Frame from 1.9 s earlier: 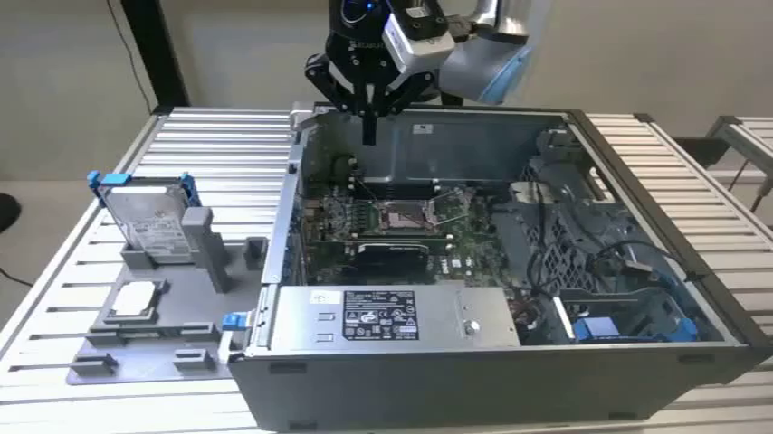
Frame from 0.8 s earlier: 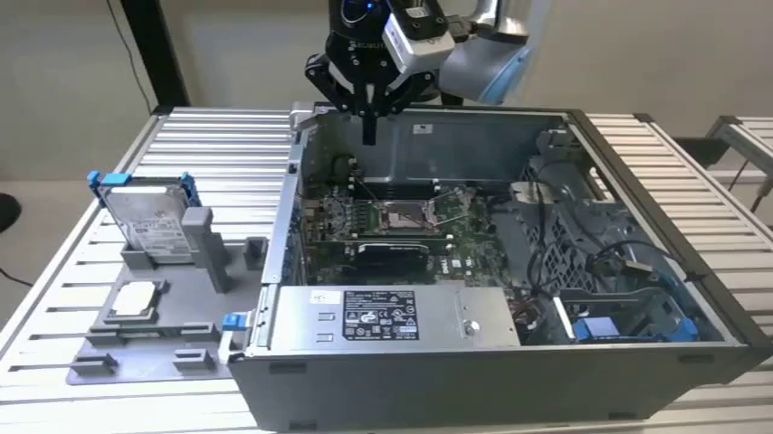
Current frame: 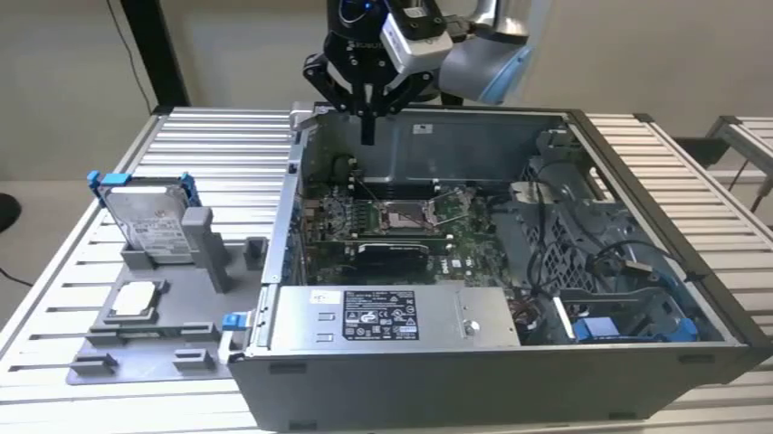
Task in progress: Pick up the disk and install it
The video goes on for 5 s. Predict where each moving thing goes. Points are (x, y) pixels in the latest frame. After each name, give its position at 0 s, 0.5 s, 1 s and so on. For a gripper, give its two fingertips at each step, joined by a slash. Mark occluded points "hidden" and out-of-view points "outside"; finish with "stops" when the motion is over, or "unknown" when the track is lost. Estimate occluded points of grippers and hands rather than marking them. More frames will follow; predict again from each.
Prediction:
gripper: (370, 139)/(370, 139) (368, 139)/(368, 139) (367, 139)/(367, 139) (366, 139)/(366, 139) (365, 139)/(365, 139) (357, 139)/(357, 139) (345, 138)/(345, 138) (331, 135)/(331, 135) (315, 131)/(315, 131) (304, 130)/(304, 130) (293, 130)/(293, 130)

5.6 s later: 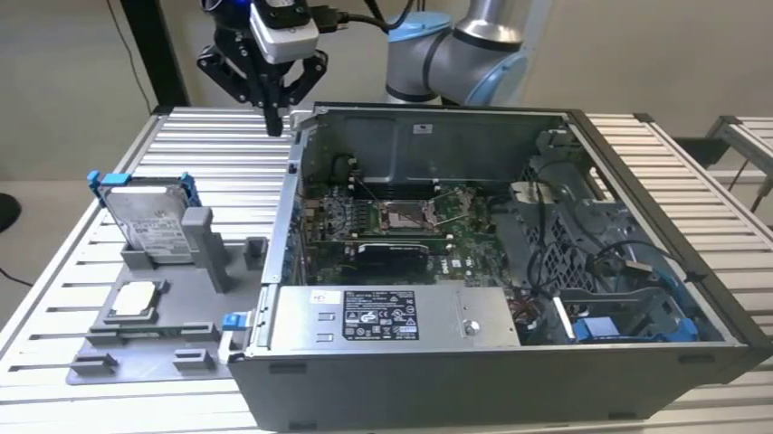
gripper: (277, 131)/(277, 131) (262, 131)/(262, 131) (247, 132)/(247, 132) (234, 132)/(234, 132) (221, 133)/(221, 133) (209, 134)/(209, 134) (197, 135)/(197, 135) (185, 136)/(185, 136) (173, 137)/(173, 137) (159, 137)/(159, 137) (143, 139)/(143, 139)

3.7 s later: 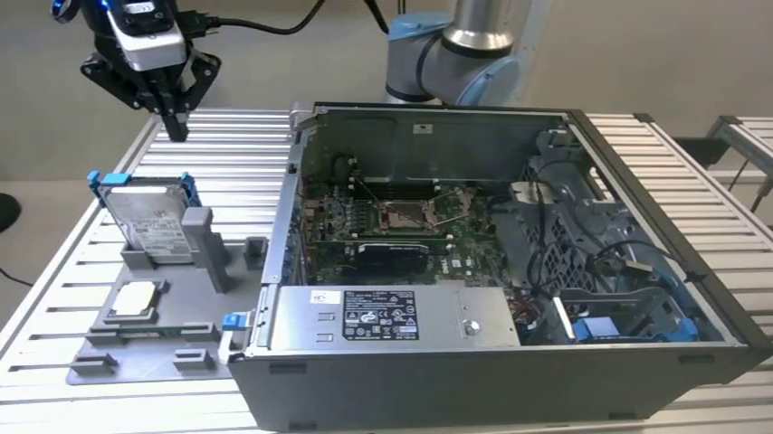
gripper: (180, 136)/(180, 136) (168, 137)/(168, 137) (151, 138)/(151, 138) (138, 140)/(138, 140) (123, 142)/(123, 142) (111, 145)/(111, 145) (106, 147)/(106, 147) (105, 148)/(105, 148) (97, 149)/(97, 149) stops

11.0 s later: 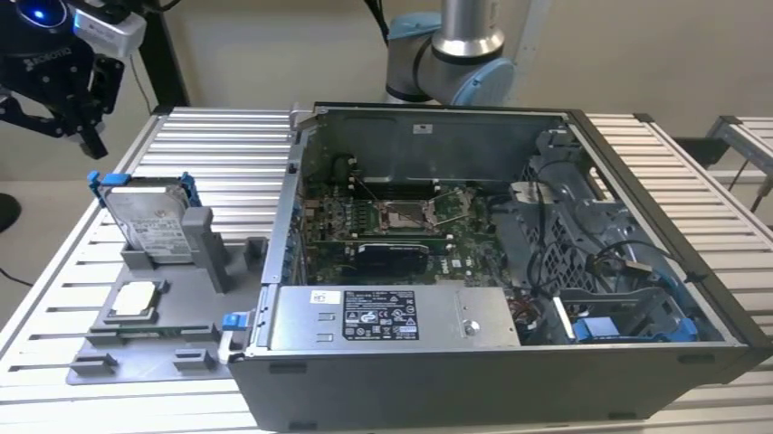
gripper: (96, 153)/(96, 153) (97, 154)/(97, 154) (97, 154)/(97, 154) (98, 155)/(98, 155) (98, 156)/(98, 156) (99, 156)/(99, 156) (99, 156)/(99, 156) (113, 125)/(71, 172) stops

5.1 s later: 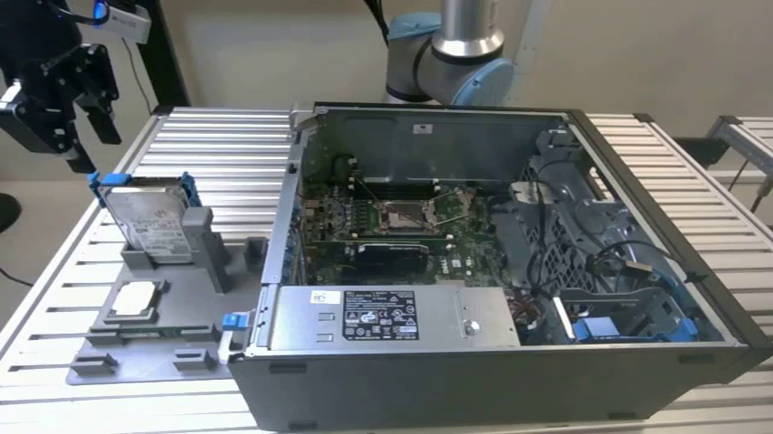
gripper: (114, 127)/(72, 173) (114, 130)/(77, 177) (117, 136)/(81, 184) (121, 143)/(86, 190) (123, 149)/(91, 196) (126, 152)/(95, 200) (128, 157)/(99, 204) (130, 161)/(103, 209) (132, 166)/(106, 213) (134, 171)/(110, 218) (136, 175)/(113, 223)

